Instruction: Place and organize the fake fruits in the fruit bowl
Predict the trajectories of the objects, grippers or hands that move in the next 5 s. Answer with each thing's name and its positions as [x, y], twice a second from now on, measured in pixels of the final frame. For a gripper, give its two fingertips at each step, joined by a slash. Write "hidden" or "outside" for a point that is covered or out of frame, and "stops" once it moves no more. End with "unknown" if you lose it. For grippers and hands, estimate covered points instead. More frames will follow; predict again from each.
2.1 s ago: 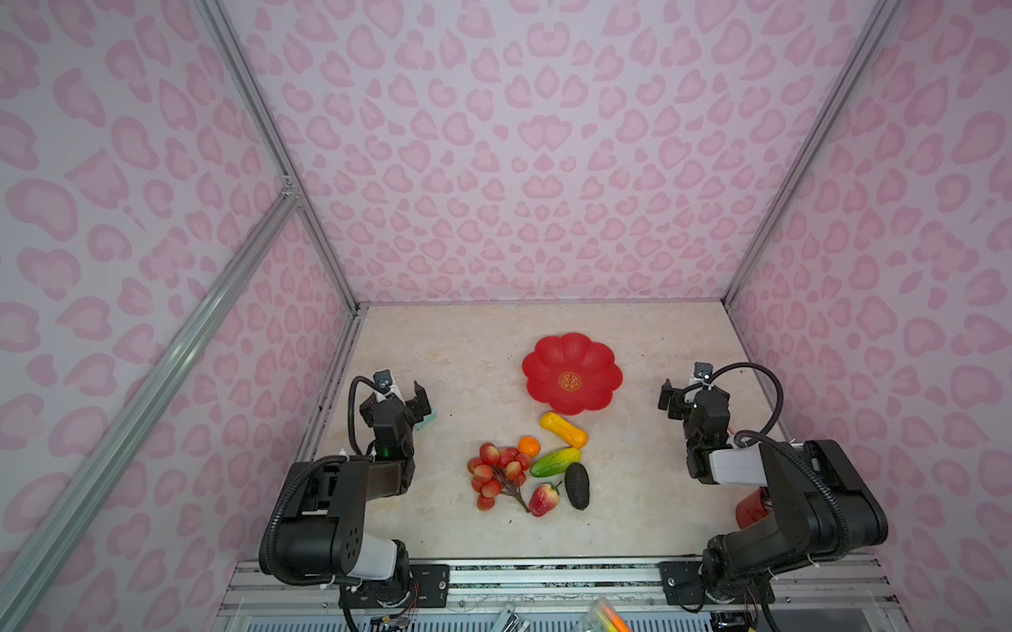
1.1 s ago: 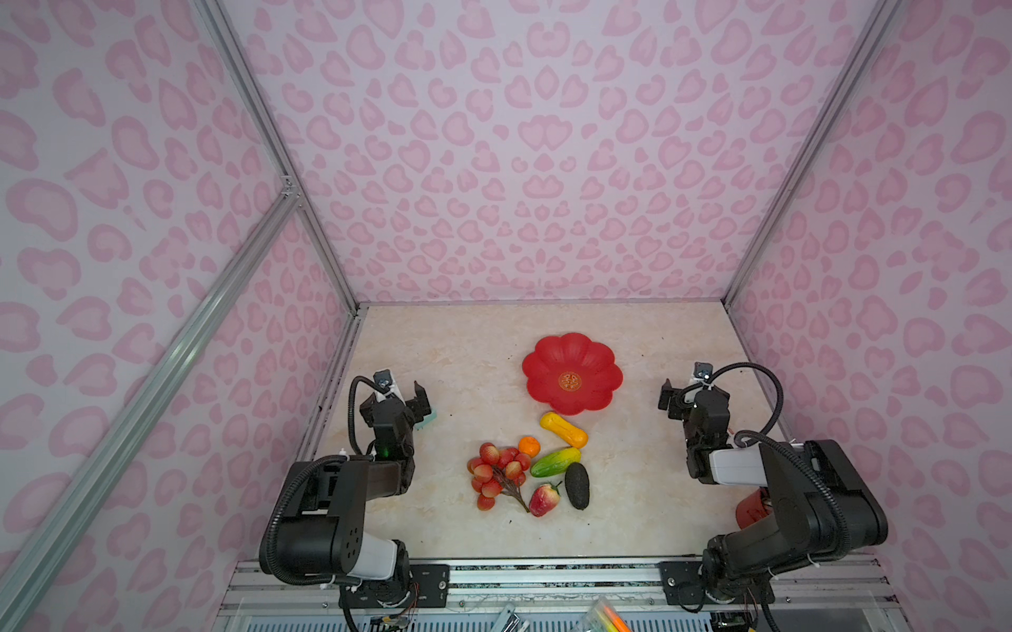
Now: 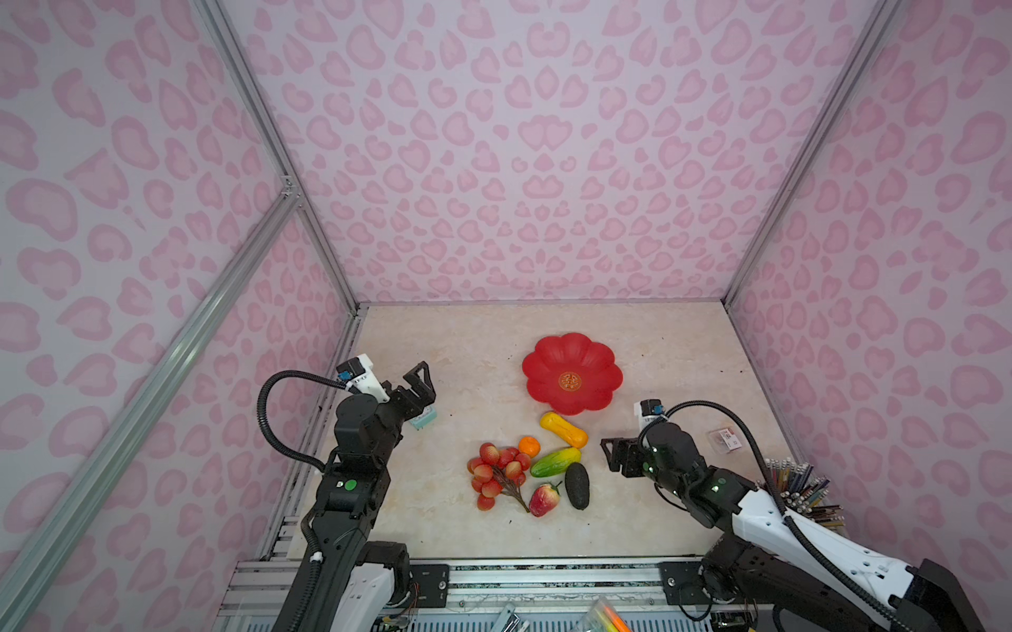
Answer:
dark avocado: [577, 485] [571, 486] [564, 487] [564, 488] [568, 486] [600, 418] [586, 383] [574, 376] stops
robot's left gripper: [389, 382]/[425, 364] [387, 391]/[423, 373] [380, 395]/[417, 377] [379, 398]/[417, 379] [378, 398]/[416, 379] [379, 402]/[416, 383] [375, 405]/[414, 386] [402, 404]/[437, 394] [467, 431]/[497, 433] [510, 475]/[541, 490] [531, 496]/[560, 515]
robot's right gripper: [603, 441]/[634, 441] [576, 469]/[605, 470] [551, 472]/[580, 470] [553, 475]/[579, 473] [558, 476]/[572, 475] [595, 404]/[610, 406] [579, 360]/[593, 361] [563, 370]/[584, 371] [580, 348]/[615, 353] [614, 379]/[653, 389] [632, 395]/[671, 408]

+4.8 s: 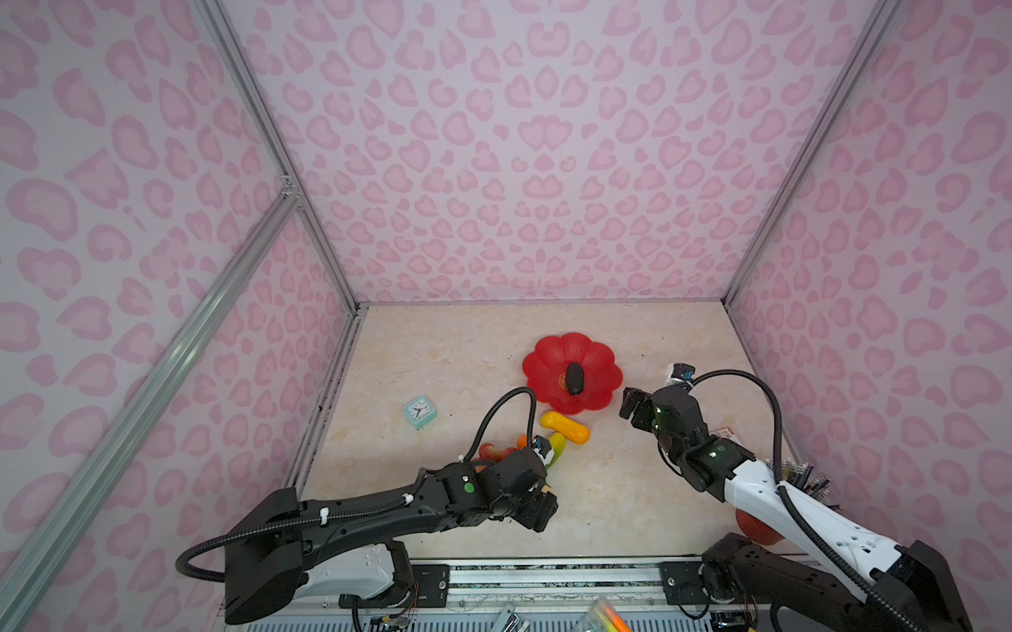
red-yellow apple: [539, 499] hidden hidden [561, 378] hidden [555, 379] stops
long yellow fruit: [564, 427] [564, 427] [564, 427] [564, 427] [564, 427] [564, 427] [564, 427] [564, 428] [574, 422] [606, 393] [597, 367]
robot's left gripper: [527, 490]/[556, 509] [536, 498]/[564, 516] [548, 487]/[564, 498] [553, 381]/[569, 387] [554, 375]/[569, 380] [545, 377]/[571, 384] [519, 337]/[554, 343] [465, 388]/[502, 390] [453, 412]/[489, 411] [469, 417]/[502, 417] [507, 437]/[537, 445]
robot's right gripper: [626, 390]/[665, 403] [637, 396]/[676, 410] [647, 402]/[685, 418] [643, 404]/[681, 419] [633, 406]/[669, 417] [607, 413]/[638, 416] [575, 428]/[602, 422] [559, 431]/[581, 424] [564, 438]/[574, 433] [598, 407]/[610, 405] [598, 366]/[610, 367]

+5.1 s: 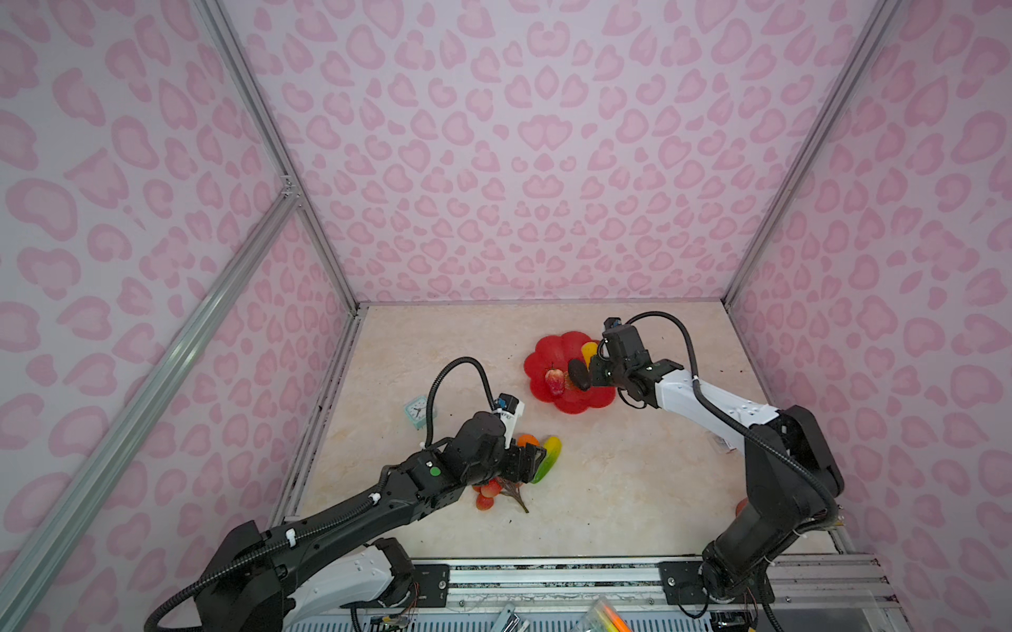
green-yellow mango: [546, 460] [546, 460] [546, 460] [549, 461] [555, 442] [556, 387] [555, 357] stops
robot's left gripper: [515, 442]/[545, 452] [524, 445]/[554, 459] [533, 446]/[561, 459] [542, 450]/[562, 461] [557, 441]/[572, 449] [540, 367]/[555, 371] [551, 345]/[565, 348] [558, 336]/[571, 342] [552, 344]/[573, 353] [535, 353]/[562, 362] [494, 285]/[531, 290]
robot's right gripper: [592, 366]/[603, 366] [589, 374]/[600, 374] [585, 363]/[609, 364] [625, 366]/[657, 371] [654, 396]/[691, 406] [658, 405]/[697, 415] [659, 407]/[699, 417] [658, 407]/[698, 417] [651, 402]/[689, 410] [590, 415]/[624, 415] [542, 437]/[574, 435]

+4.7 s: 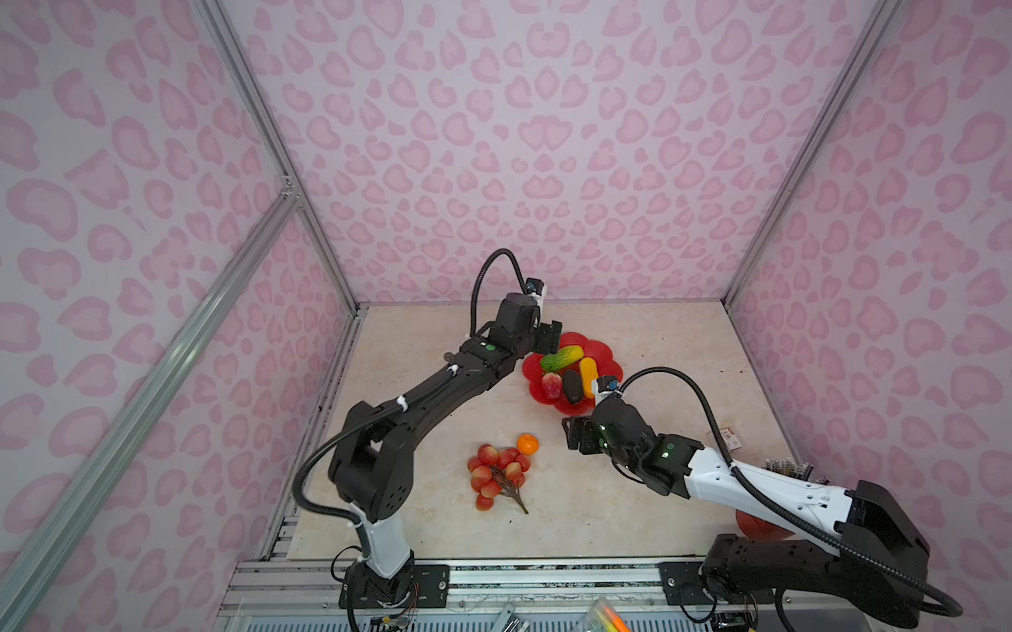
small orange: [527, 444] [527, 444] [527, 444] [546, 411] hidden [563, 395] stops
red lychee bunch: [498, 474] [498, 474] [498, 474] [498, 474] [498, 474] [498, 474] [498, 474] [498, 474] [498, 474] [494, 470] [496, 431]
robot's left gripper: [530, 318]/[561, 325] [467, 337]/[505, 339] [441, 407]/[480, 405] [442, 438]/[478, 434] [448, 448]/[483, 445] [445, 449]/[481, 446] [438, 441]/[475, 440] stops
robot's right gripper: [564, 421]/[597, 419] [529, 438]/[559, 437] [514, 441]/[536, 442] [528, 407]/[541, 407] [566, 380]/[581, 381] [558, 375]/[585, 375] [535, 477]/[552, 464] [505, 508]/[519, 494] [509, 504]/[523, 492] [506, 493]/[508, 491] [507, 458]/[509, 456]

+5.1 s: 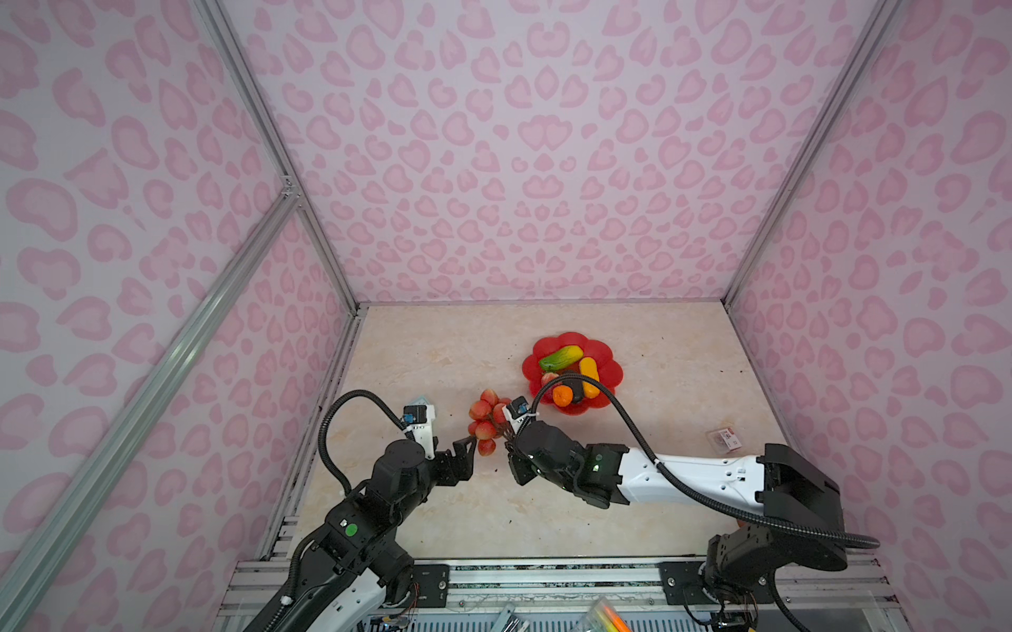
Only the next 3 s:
red lychee bunch: [496, 422] [541, 354] [580, 343] [585, 352] stops
robot's left gripper: [438, 439]/[475, 438] [444, 434]/[480, 434] [459, 417]/[495, 418] [450, 406]/[489, 409] [403, 396]/[447, 391] [377, 401]/[417, 392] [379, 392]/[419, 384]
robot's right gripper: [507, 444]/[510, 442] [549, 374]/[552, 373] [580, 364]/[583, 363] [570, 376]/[595, 372] [602, 364]/[641, 362] [679, 389]/[723, 398] [665, 386]/[707, 390]

